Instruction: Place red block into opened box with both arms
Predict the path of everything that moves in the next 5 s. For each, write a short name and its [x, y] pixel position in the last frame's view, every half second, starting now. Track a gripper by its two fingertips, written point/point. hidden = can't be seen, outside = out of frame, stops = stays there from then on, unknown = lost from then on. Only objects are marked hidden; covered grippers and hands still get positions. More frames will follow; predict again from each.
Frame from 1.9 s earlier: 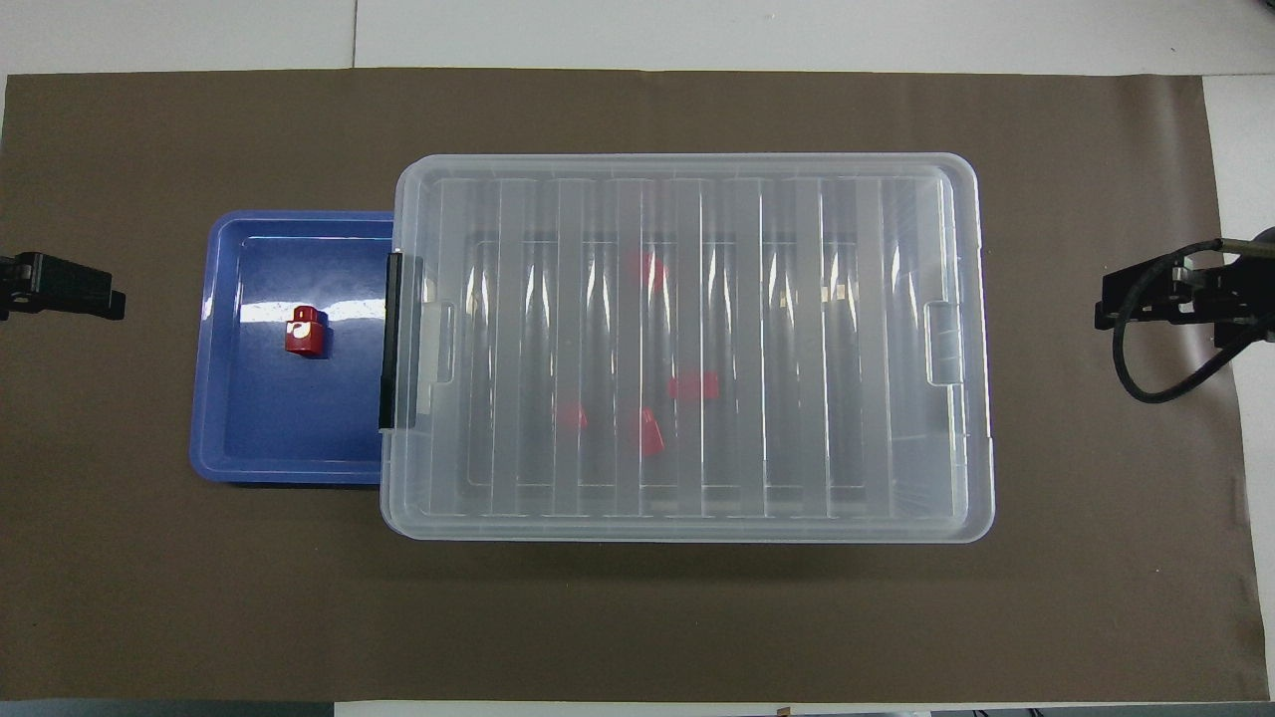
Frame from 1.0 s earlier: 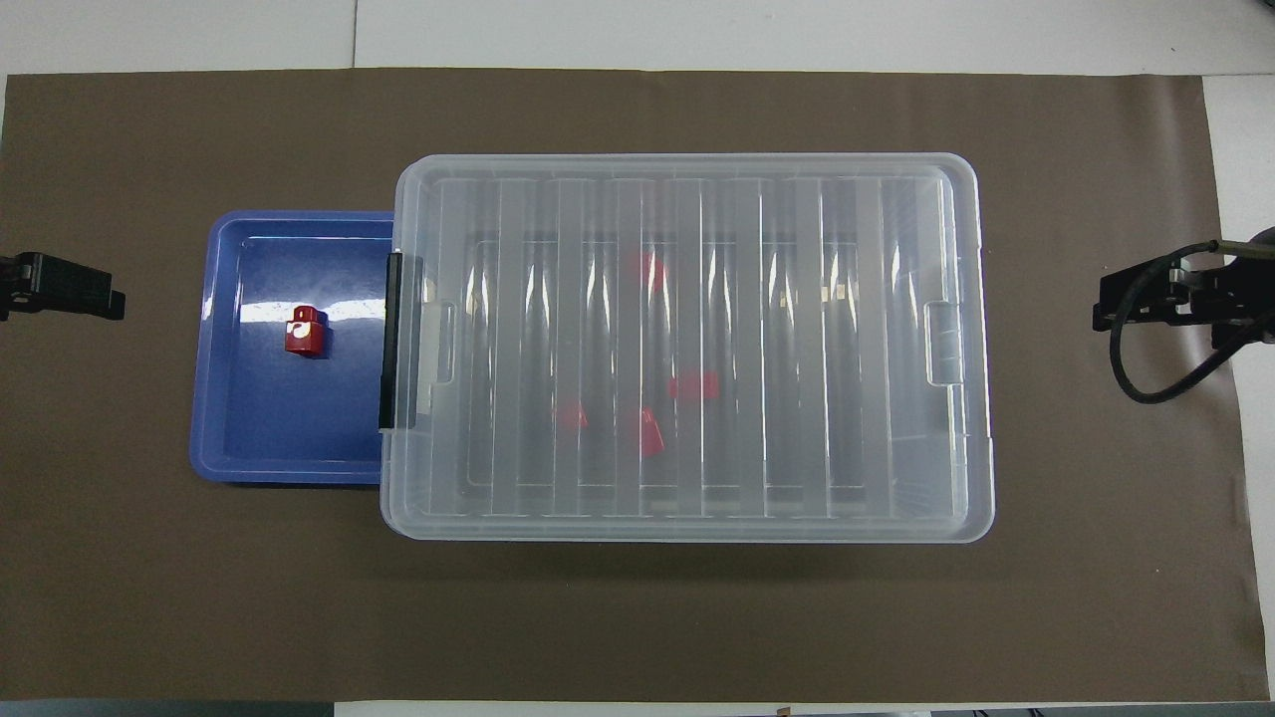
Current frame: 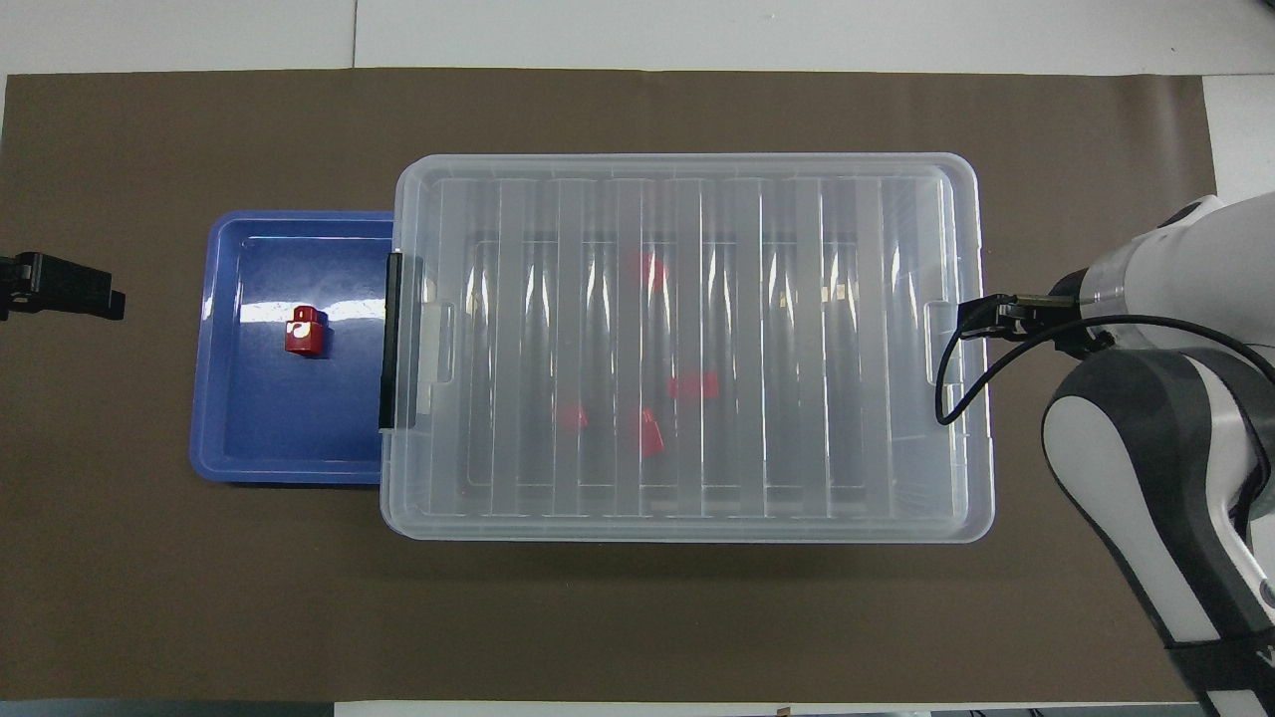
clear ribbed plastic lid: [689, 347] [689, 347] [717, 345] [777, 348] [814, 349] [867, 350] [886, 351] stops
red block: [305, 331] [305, 331] [305, 331] [305, 331] [305, 331] [305, 331] [305, 331] [305, 331] [301, 330] [270, 325] [261, 324]
robot's left gripper: [103, 302]/outside [103, 302]/outside [105, 303]/outside [114, 305]/[5, 306] [173, 312]/[74, 312] [254, 327]/[172, 325] [316, 329]/[243, 326] [329, 330]/[260, 326] [312, 329]/[286, 327] [274, 324]/[245, 323] [245, 329]/[212, 327]
robot's right gripper: [1062, 336]/[975, 327] [1051, 343]/[967, 333] [1060, 342]/[978, 334] [1124, 339]/[1041, 338] [1168, 340]/[1085, 344] [1225, 342]/[1142, 351] [1242, 343]/[1159, 352] [1248, 344]/[1164, 354] [1255, 341]/[1170, 350] outside/[1182, 331] [1263, 345]/[1158, 345]

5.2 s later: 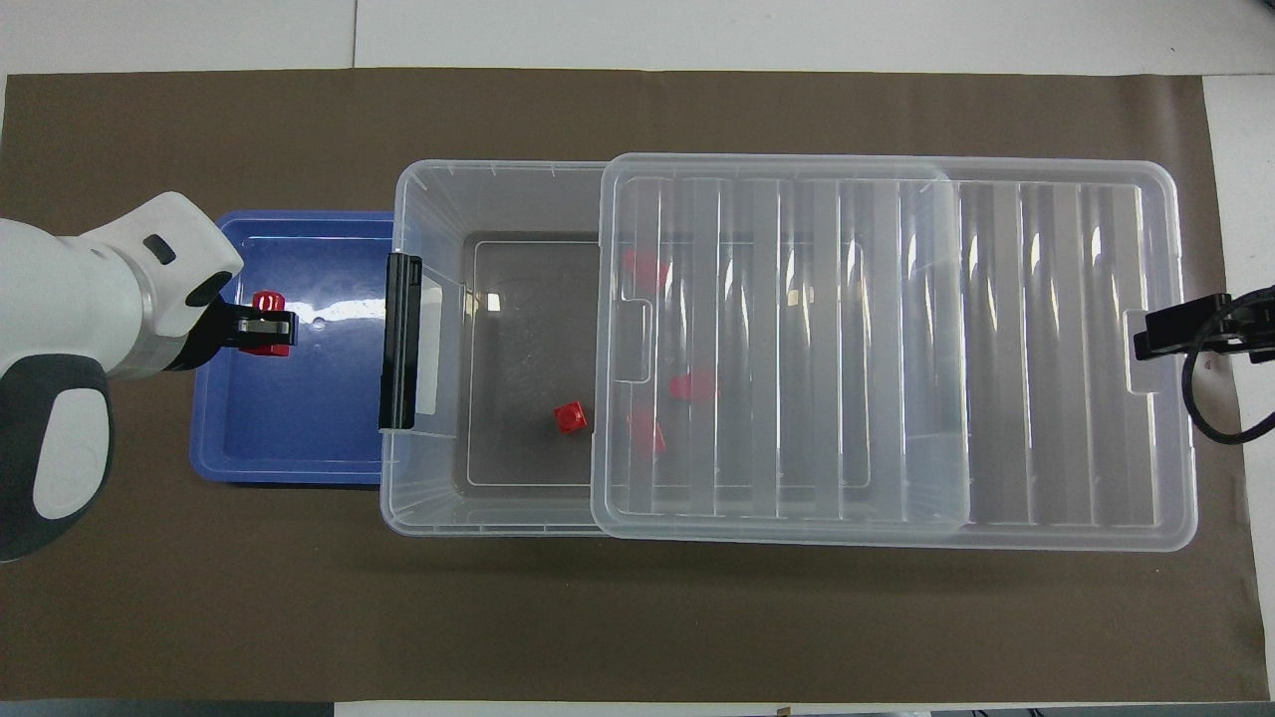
red block: [269, 325] [458, 339] [511, 331] [531, 338] [537, 339] [532, 337] stops
robot's left gripper: [315, 327]/[281, 326] [458, 339]/[426, 337] [511, 325]/[483, 325] [533, 333]/[507, 332] [540, 333]/[514, 333] [549, 329]/[504, 329] [558, 319]/[486, 319] [530, 333]/[450, 332] [447, 310]/[359, 316] [339, 302]/[244, 304] [266, 289]/[165, 291]
robot's right gripper: [1253, 349]/[1147, 346] [1253, 351]/[1147, 348] [1253, 353]/[1147, 349] [1253, 353]/[1147, 349] [1253, 353]/[1148, 349] [1254, 353]/[1148, 349] [1254, 353]/[1148, 349] [1254, 353]/[1148, 349] [1255, 353]/[1150, 349] [1260, 341]/[1170, 343] [1242, 345]/[1235, 346]

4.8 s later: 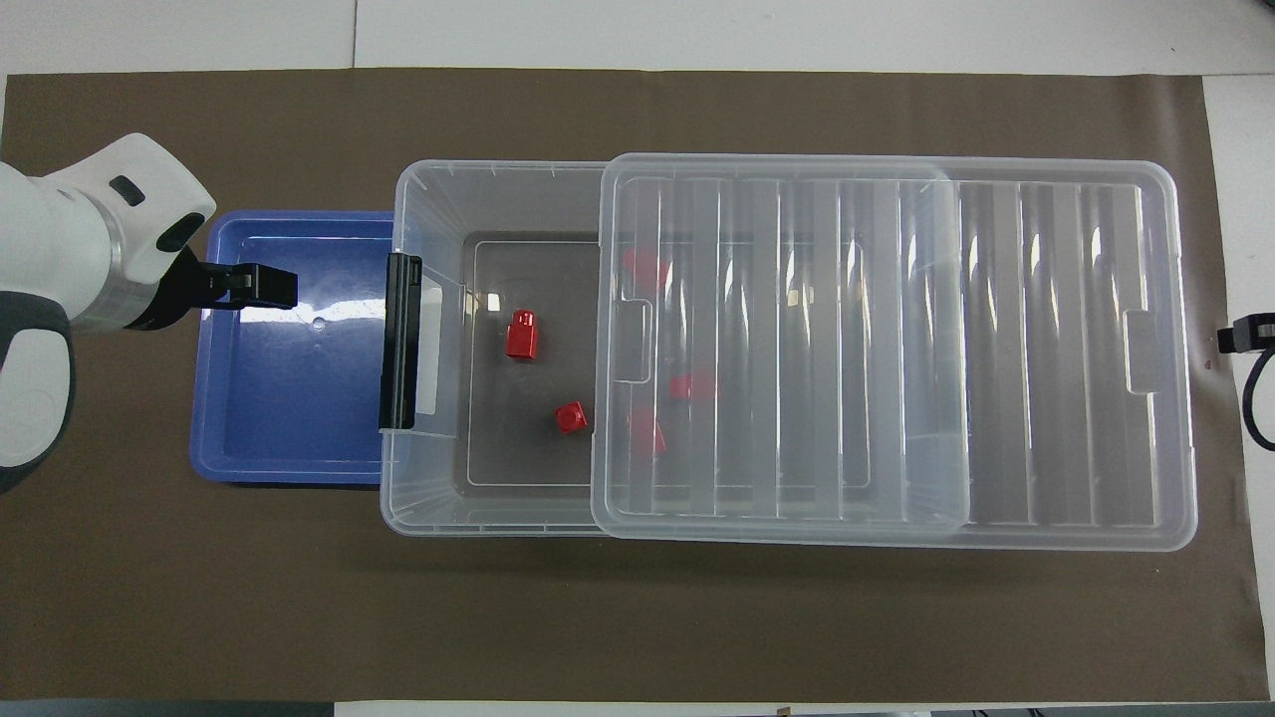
clear ribbed plastic lid: [890, 351] [890, 351] [890, 351] [877, 348] [825, 347] [766, 347] [730, 348] [697, 347] [678, 347] stops
robot's left gripper: [285, 293]/[186, 295] [262, 287]/[160, 289] [154, 277]/[45, 280] [78, 293]/outside [97, 301]/outside [112, 304]/[3, 299] [111, 318]/[1, 312] stops
robot's right gripper: [1260, 335]/[1217, 337] [1244, 353]/[1243, 353] [1205, 352]/[1204, 352] [1178, 348]/[1178, 348] [1111, 340]/[1110, 340] [1050, 342]/[1049, 342] [1019, 345]/[1019, 345] [988, 347]/[988, 347] [977, 354]/[976, 354] [1019, 353]/[1018, 352] [1149, 374]/[1083, 362]

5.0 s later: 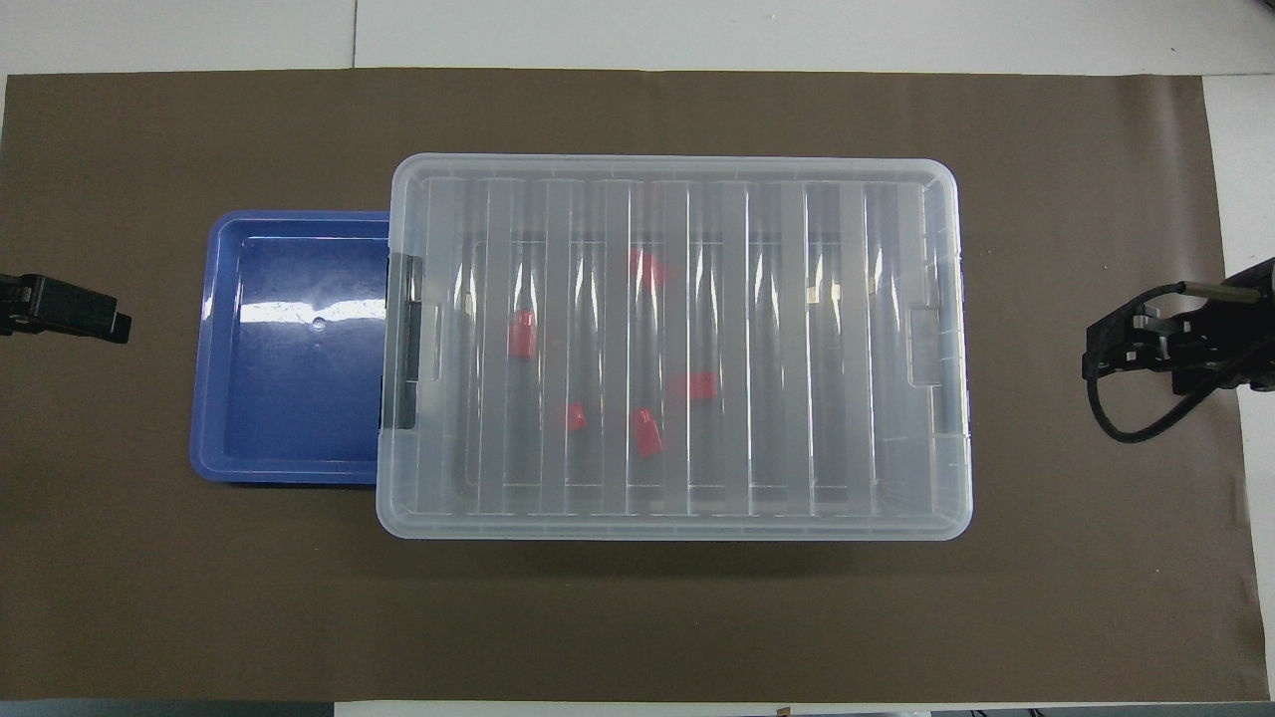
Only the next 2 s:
robot's right gripper: [1140, 372]/[1080, 361] [1256, 371]/[1148, 348] [1252, 353]/[1145, 342] [1267, 342]/[1156, 334] [1269, 340]/[1158, 331]

